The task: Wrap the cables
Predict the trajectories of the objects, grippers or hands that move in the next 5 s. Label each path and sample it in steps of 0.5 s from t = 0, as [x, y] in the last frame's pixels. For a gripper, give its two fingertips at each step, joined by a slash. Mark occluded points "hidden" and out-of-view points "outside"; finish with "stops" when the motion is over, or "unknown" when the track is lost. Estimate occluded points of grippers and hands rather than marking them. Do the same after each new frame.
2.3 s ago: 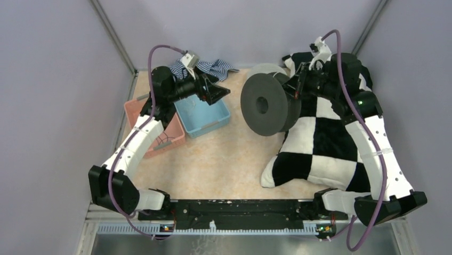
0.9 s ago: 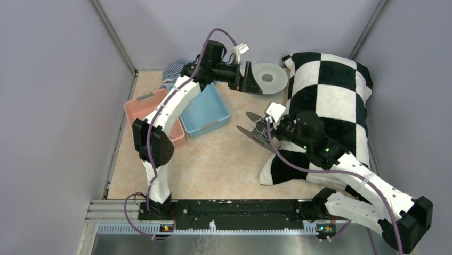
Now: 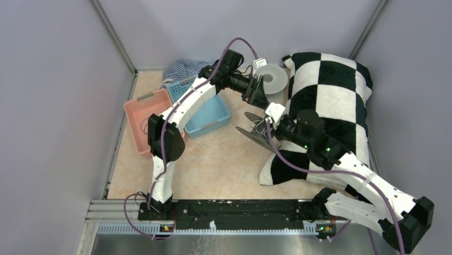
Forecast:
dark grey spool: [258, 132] [258, 131] [259, 131] [259, 131] [260, 132] [260, 132] [259, 132] [260, 128] [261, 123] [262, 118] [263, 113]
thin white cable: [259, 127] [259, 127] [259, 128] [260, 128] [261, 129] [261, 129] [261, 130] [263, 125] [265, 119] [266, 113] [268, 107]
robot's left gripper: [266, 107]/[271, 109] [271, 114]/[274, 116] [270, 113]/[270, 113] [255, 97]/[257, 97] [273, 106]/[276, 108] [276, 114]/[279, 116] [274, 118]/[276, 120] [269, 114]/[269, 114] [259, 103]/[261, 105] [256, 109]/[262, 118] [262, 111]/[267, 119]

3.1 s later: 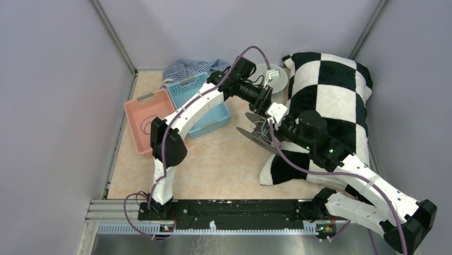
dark grey spool: [259, 132] [260, 128] [261, 123] [262, 118] [263, 113] [264, 108] [265, 103] [267, 98] [268, 93] [269, 88] [270, 83]
thin white cable: [261, 130] [263, 124] [265, 118] [267, 112] [268, 106] [270, 100] [272, 94] [274, 88] [276, 81] [277, 75] [279, 69]
robot's left gripper: [274, 119]/[276, 120] [267, 112]/[267, 112] [258, 104]/[262, 107] [257, 109]/[263, 118] [262, 111]/[268, 119] [268, 118]/[270, 122] [258, 113]/[258, 113] [247, 107]/[249, 107] [241, 101]/[245, 103] [244, 100]/[250, 102] [239, 106]/[250, 113]
robot's right gripper: [264, 121]/[264, 121] [266, 120]/[266, 119] [268, 118]/[268, 118] [267, 116]/[268, 116] [269, 117]/[269, 117] [268, 116]/[268, 116] [268, 116]/[268, 116] [269, 115]/[269, 115] [269, 111]/[270, 110] [275, 106]/[275, 106] [285, 74]/[285, 74]

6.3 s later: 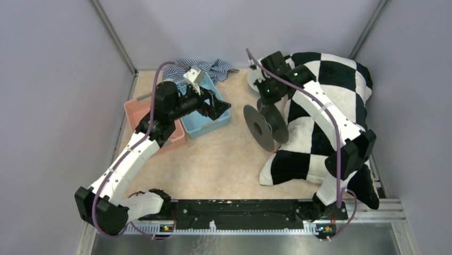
dark grey spool: [266, 125] [266, 143] [265, 153] [260, 151] [255, 149] [253, 147] [254, 146] [254, 143] [254, 140] [253, 136] [253, 132]
thin white cable: [269, 127] [262, 136] [256, 143] [255, 146] [254, 148] [253, 149] [254, 147] [255, 145] [254, 141] [253, 136] [252, 131]
robot's left gripper: [215, 94]/[230, 104] [219, 93]/[232, 97] [209, 89]/[215, 87] [228, 111]/[232, 110] [242, 127]/[247, 124] [245, 128]/[245, 128] [238, 119]/[239, 119] [246, 123]/[251, 122] [250, 132]/[250, 132] [239, 121]/[239, 121] [230, 119]/[230, 119]
robot's right gripper: [264, 104]/[264, 103] [260, 118]/[260, 118] [251, 134]/[251, 134] [240, 139]/[240, 139] [239, 139]/[239, 138] [241, 137]/[241, 136] [241, 135]/[241, 134] [241, 134]/[241, 134] [242, 135]/[242, 134] [242, 133]/[242, 133] [247, 125]/[247, 125]

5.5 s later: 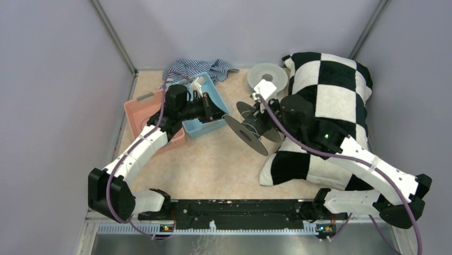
dark grey spool: [252, 128] [251, 123] [249, 118] [247, 113] [246, 108] [244, 102] [243, 97] [241, 92] [240, 87] [239, 83] [240, 82]
robot's left gripper: [228, 115]/[228, 115] [234, 112]/[234, 112] [237, 112]/[237, 112] [239, 114]/[239, 114] [242, 116]/[242, 116] [245, 123]/[245, 123] [235, 117]/[239, 116] [225, 109]/[233, 117] [222, 101]/[232, 112] [218, 98]/[230, 111] [220, 100]/[228, 111]
robot's right gripper: [252, 110]/[252, 109] [254, 94]/[254, 94] [262, 87]/[262, 87] [268, 86]/[268, 86] [263, 84]/[264, 84] [260, 88]/[260, 88] [260, 71]/[261, 71] [267, 70]/[267, 70] [260, 69]/[261, 69] stops

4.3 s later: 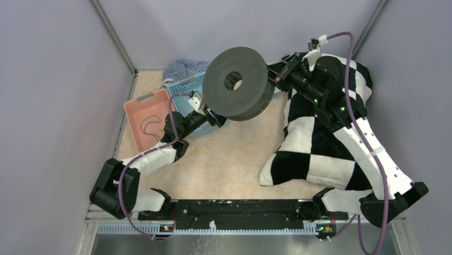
dark grey spool: [239, 84] [239, 83] [240, 82] [240, 81] [241, 81] [244, 82] [248, 85] [253, 95] [258, 105] [259, 108] [251, 116]
thin white cable: hidden hidden hidden hidden hidden hidden [271, 74] [268, 86] [266, 98] [263, 104] [252, 114]
robot's left gripper: [223, 97]/[234, 108] [217, 97]/[228, 111] [220, 100]/[228, 111] [224, 105]/[224, 105] [232, 109]/[232, 109] [234, 112]/[234, 112] [248, 116]/[248, 116] [249, 121]/[249, 121] [252, 130]/[252, 130] [254, 135]/[254, 135] [255, 134]/[257, 131]
robot's right gripper: [259, 68]/[259, 68] [257, 71]/[257, 71] [257, 71]/[257, 71] [257, 71]/[258, 71] [263, 67]/[263, 67] [265, 70]/[265, 70] [267, 73]/[267, 73] [268, 84]/[268, 84] [273, 100]/[273, 100] [272, 106]/[272, 106] [263, 116]/[263, 116]

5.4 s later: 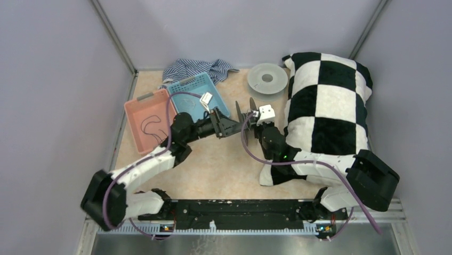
dark grey spool: [248, 121] [250, 121] [252, 124] [255, 129] [257, 134] stops
robot's left gripper: [245, 127]/[246, 126] [203, 128]/[213, 125] [179, 126]/[192, 121] [175, 127]/[189, 122] [173, 127]/[189, 121] [177, 126]/[192, 120] [185, 125]/[201, 120] [191, 121]/[208, 118] stops
robot's right gripper: [258, 116]/[258, 116] [255, 118]/[255, 118] [258, 122]/[258, 122] [249, 136]/[255, 128] [240, 142]/[249, 126] [233, 134]/[247, 115] [246, 89]/[265, 80] [253, 101]/[265, 87] [255, 96]/[262, 84] [259, 87]/[261, 84] [262, 81]/[262, 81]

